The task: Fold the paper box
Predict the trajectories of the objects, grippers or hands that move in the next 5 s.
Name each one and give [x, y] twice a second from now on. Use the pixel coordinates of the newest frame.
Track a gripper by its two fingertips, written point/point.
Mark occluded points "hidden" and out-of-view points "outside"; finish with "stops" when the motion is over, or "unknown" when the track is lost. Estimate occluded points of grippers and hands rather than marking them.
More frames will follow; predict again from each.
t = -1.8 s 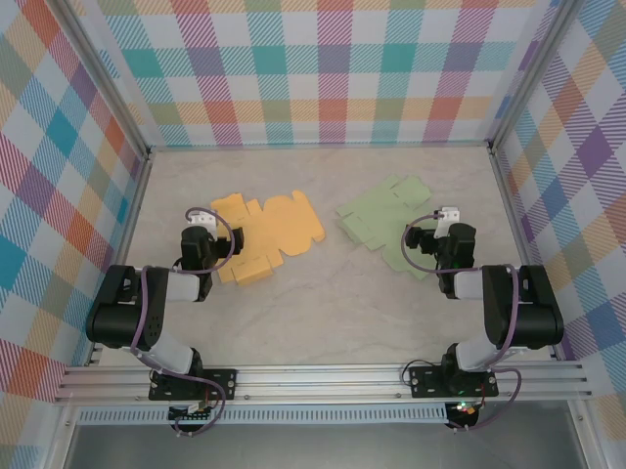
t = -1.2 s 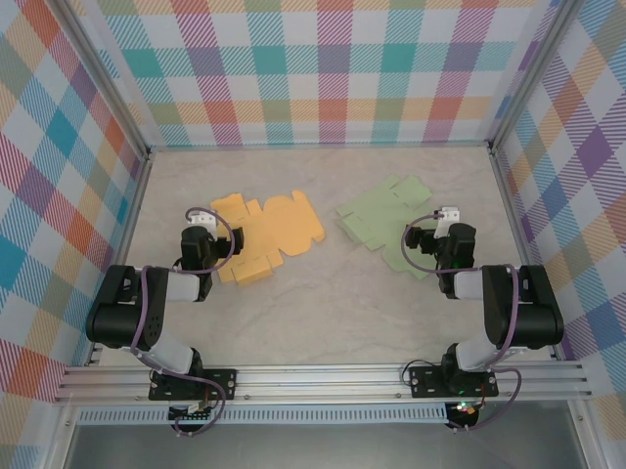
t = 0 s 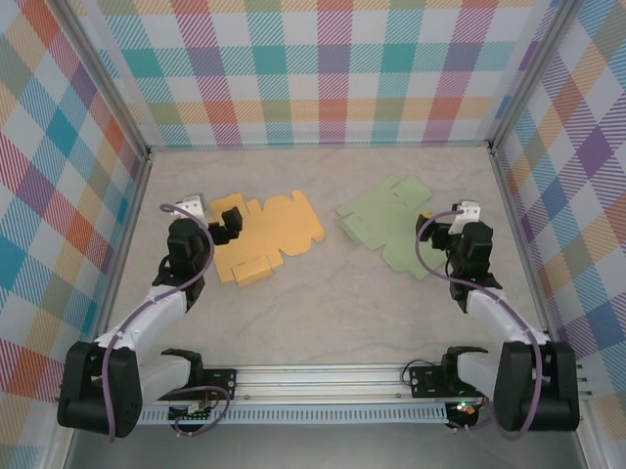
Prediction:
green paper box blank: [393, 222] [393, 222] [393, 222] [393, 222] [382, 231] [364, 247] [346, 263] [338, 264] [338, 263] [341, 259] [345, 252]
robot's left gripper: [198, 214]/[231, 208] [266, 233]/[298, 222] [317, 236]/[340, 228] [336, 235]/[353, 229] [349, 228]/[352, 227] [336, 225]/[337, 225] [310, 223]/[311, 223] [301, 222]/[302, 222] [303, 223]/[303, 223] [302, 222]/[303, 223] [278, 191]/[294, 206]
robot's right gripper: [426, 214]/[461, 218] [434, 228]/[467, 240] [436, 239]/[469, 253] [438, 236]/[472, 250] [438, 237]/[472, 251] [427, 238]/[458, 251] [402, 232]/[426, 238] [392, 235]/[408, 239] [386, 229]/[398, 232] [383, 230]/[384, 230] [382, 226]/[382, 226]

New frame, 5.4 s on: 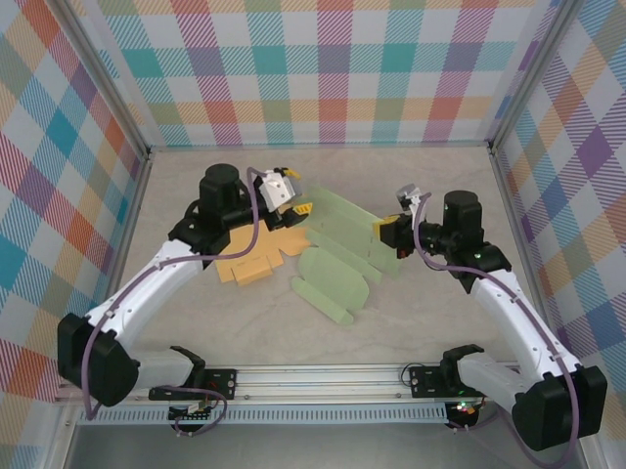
green paper box blank: [345, 252] [339, 262] [337, 265] [339, 265] [342, 264] [350, 261] [359, 263] [363, 263] stops
robot's left gripper: [299, 179]/[310, 203] [316, 188]/[316, 213] [322, 200]/[321, 222] [320, 212]/[320, 214] [323, 227]/[323, 227] [327, 224]/[327, 224] [333, 229]/[333, 229] [338, 229]/[338, 229] stops
robot's right gripper: [374, 226]/[374, 226] [366, 233]/[367, 232] [365, 233]/[366, 233] [367, 232]/[367, 231] [369, 231]/[384, 222] [382, 220]/[405, 224] [377, 210]/[400, 219] [371, 215]/[392, 225] [371, 219]/[382, 225] [378, 224]/[389, 231] [400, 240]/[412, 248]

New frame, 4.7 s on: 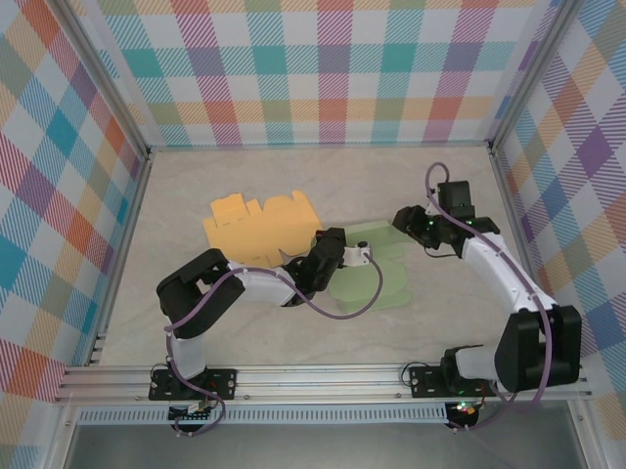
robot's right gripper: [395, 222]/[407, 230] [396, 250]/[407, 258] [393, 244]/[403, 252] [395, 245]/[406, 253] [390, 239]/[398, 244] [381, 241]/[387, 245] [380, 244]/[385, 248] [400, 234]/[407, 239] [429, 203]/[436, 209] [407, 211]/[414, 217] [398, 224]/[404, 230]

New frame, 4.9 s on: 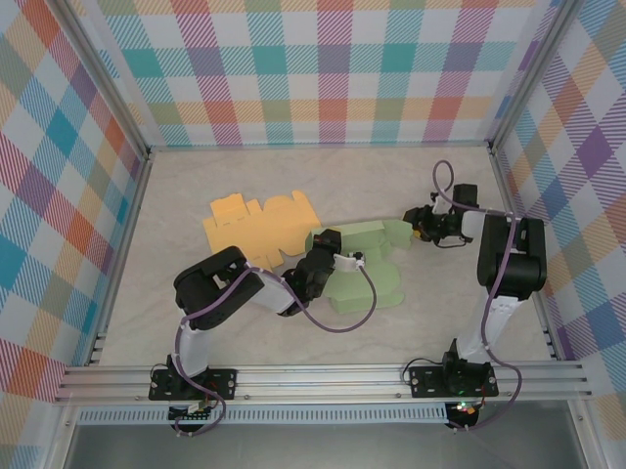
robot's right gripper: [400, 221]/[406, 227] [393, 228]/[399, 233] [389, 238]/[396, 243] [386, 241]/[393, 246] [385, 242]/[392, 246] [383, 242]/[393, 247] [382, 243]/[393, 248] [384, 248]/[395, 252] [385, 252]/[398, 257] [378, 251]/[393, 255] [376, 250]/[393, 254]

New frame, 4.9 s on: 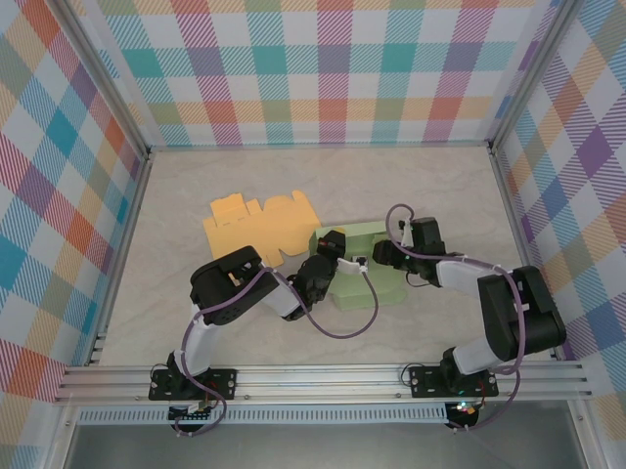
robot's left gripper: [341, 230]/[341, 230] [341, 230]/[341, 230] [341, 230]/[341, 230] [343, 227]/[343, 229] [321, 212]/[332, 222] [269, 206]/[307, 213] [292, 210]/[327, 213] [297, 218]/[331, 220] [308, 219]/[342, 223] [282, 234]/[314, 231] [298, 261]/[323, 260]
robot's right gripper: [376, 251]/[393, 255] [376, 245]/[389, 246] [380, 242]/[387, 243] [382, 243]/[383, 243] [383, 240]/[384, 240] [388, 233]/[389, 233] [394, 239]/[396, 239] stops

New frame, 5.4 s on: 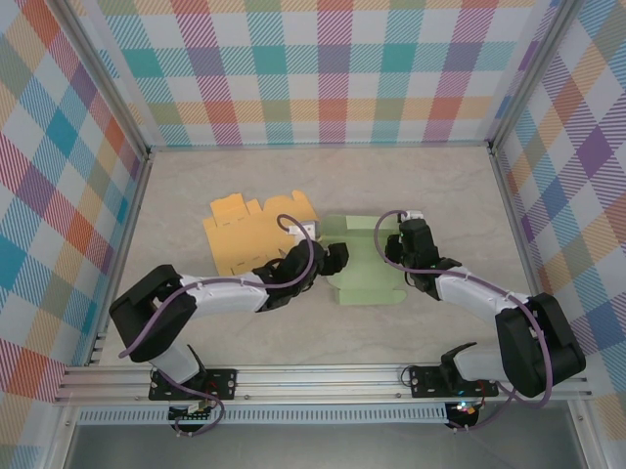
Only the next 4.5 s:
robot's left gripper: [316, 248]/[341, 246] [317, 241]/[342, 238] [330, 240]/[343, 238] [321, 243]/[336, 241] [301, 237]/[313, 235] [281, 241]/[294, 237] [315, 264]/[326, 261] [323, 249]/[335, 247] [318, 246]/[333, 243] [327, 245]/[340, 243]

